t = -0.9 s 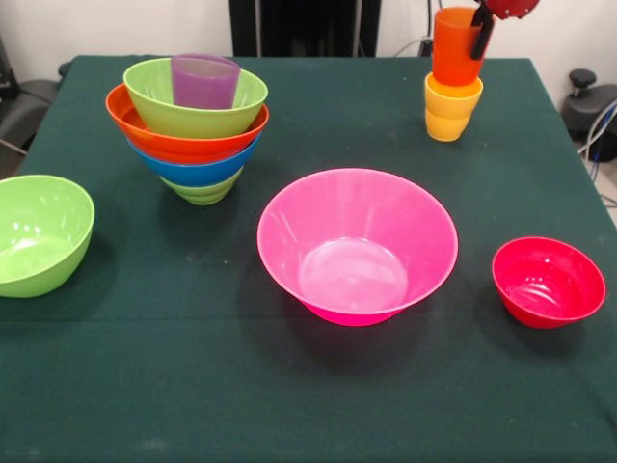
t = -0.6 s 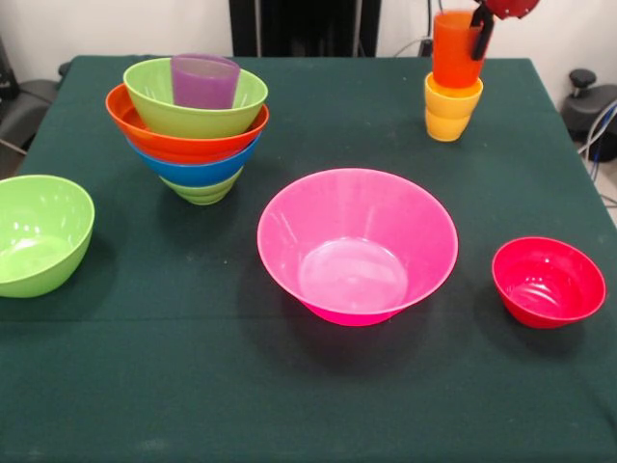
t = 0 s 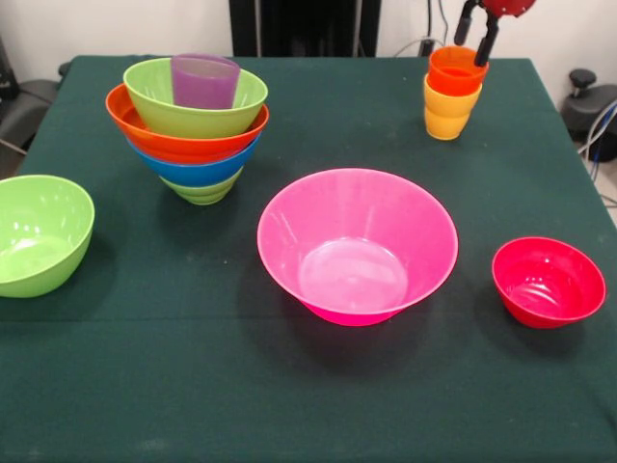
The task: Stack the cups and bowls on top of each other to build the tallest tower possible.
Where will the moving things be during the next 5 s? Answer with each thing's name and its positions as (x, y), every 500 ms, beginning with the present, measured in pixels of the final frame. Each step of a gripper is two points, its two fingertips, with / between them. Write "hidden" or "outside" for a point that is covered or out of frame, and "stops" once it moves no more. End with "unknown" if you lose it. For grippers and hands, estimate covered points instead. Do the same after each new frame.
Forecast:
red robot gripper: (458, 43)/(479, 65) (447, 48)/(465, 70) (421, 62)/(436, 85) (419, 66)/(435, 88) (419, 58)/(435, 81) (418, 42)/(431, 66) (416, 30)/(422, 54) (426, 29)/(427, 52) (432, 42)/(433, 64) (424, 57)/(423, 81) (423, 64)/(420, 89)

